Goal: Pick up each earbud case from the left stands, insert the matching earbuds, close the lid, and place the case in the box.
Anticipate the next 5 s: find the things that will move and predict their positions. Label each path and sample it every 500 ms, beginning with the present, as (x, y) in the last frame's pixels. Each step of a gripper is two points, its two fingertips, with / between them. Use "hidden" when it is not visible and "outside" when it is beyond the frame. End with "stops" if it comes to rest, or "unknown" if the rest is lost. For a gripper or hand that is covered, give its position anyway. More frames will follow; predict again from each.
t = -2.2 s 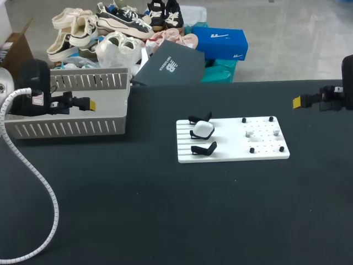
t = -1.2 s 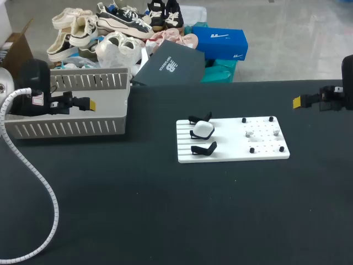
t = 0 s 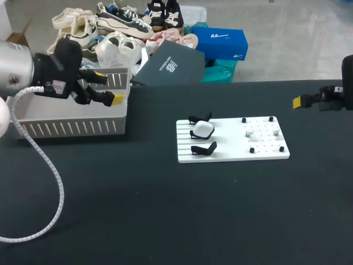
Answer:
robot's left gripper: (107, 81)/(122, 99) (134, 85)/(141, 108) (162, 95)/(165, 118) (175, 108)/(176, 121) (179, 115)/(181, 131) (185, 117)/(187, 132) (189, 119)/(191, 133) (191, 123)/(193, 135) (193, 125)/(195, 137) (197, 125)/(198, 136) (199, 126)/(201, 135)

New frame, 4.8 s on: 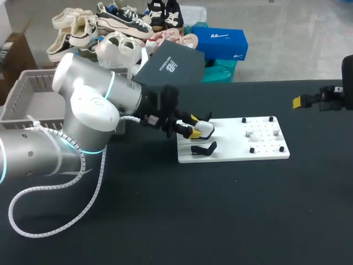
white earbud case: (203, 129) (203, 129) (204, 122) (206, 114) (206, 112) (207, 118) (207, 120) (209, 121) (215, 124) (218, 125) (219, 126)
robot's left gripper: (199, 125)/(200, 135) (200, 127)/(201, 135) (200, 126)/(201, 132) (202, 113)/(202, 119) (205, 113)/(206, 120) (206, 118)/(206, 126) (205, 119)/(205, 127) (206, 120)/(206, 128) (214, 124)/(215, 131) (217, 124)/(217, 131) (218, 125)/(219, 133)
robot's right gripper: (296, 105)/(320, 107) (296, 105)/(320, 107) (296, 105)/(320, 107) (296, 105)/(320, 107) (296, 105)/(320, 107) (296, 105)/(320, 107) (296, 105)/(320, 107) (296, 105)/(320, 107) (295, 109)/(318, 109) (279, 120)/(302, 114) (265, 131)/(287, 121)

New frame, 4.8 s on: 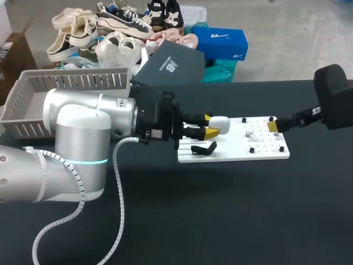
robot's right gripper: (272, 127)/(294, 118) (254, 134)/(277, 123) (236, 136)/(259, 125) (229, 136)/(251, 125) (224, 133)/(247, 123) (224, 132)/(246, 121) (224, 130)/(247, 120) (223, 123)/(247, 113) (235, 110)/(259, 98) (269, 126)/(294, 111) (266, 132)/(290, 118)

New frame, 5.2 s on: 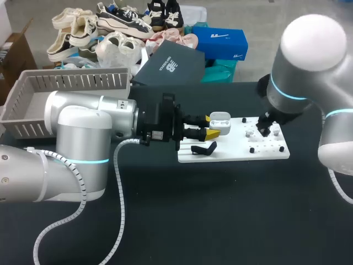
robot's right gripper: (267, 133)/(288, 120) (272, 132)/(285, 124) (271, 133)/(284, 126) (274, 134)/(284, 128) (276, 132)/(281, 130) (276, 127)/(280, 125) (276, 106)/(281, 103) (267, 107)/(272, 103) (245, 113)/(250, 109) (243, 112)/(247, 108) (247, 110)/(253, 107)

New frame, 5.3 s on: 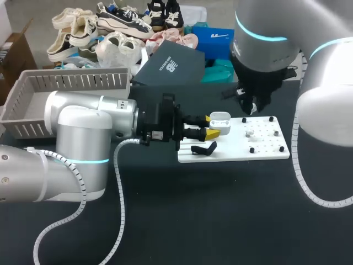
white earbud: (254, 109) (243, 113) (239, 115) (237, 117) (234, 120) (228, 114) (227, 116) (225, 117) (225, 118) (225, 120) (225, 122)
robot's right gripper: (251, 111)/(258, 109) (240, 115)/(247, 114) (240, 118)/(247, 118) (233, 116)/(239, 116) (234, 121)/(241, 122) (229, 114)/(235, 115) (227, 117)/(233, 117) (226, 118)/(232, 119) (225, 119)/(231, 120) (226, 121)/(232, 122) (222, 122)/(234, 123)

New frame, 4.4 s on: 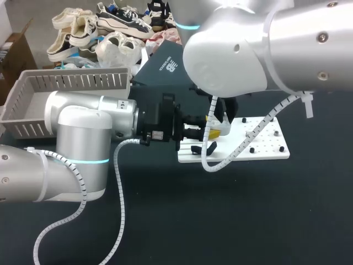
robot's right gripper: (226, 121)/(232, 122) (223, 122)/(234, 123) (228, 109)/(241, 112) (256, 111)/(273, 116) (259, 114)/(278, 122) (248, 122)/(266, 128) (246, 127)/(262, 132) (244, 131)/(257, 136) (245, 132)/(256, 137) (246, 133)/(255, 136) (249, 133)/(254, 135)

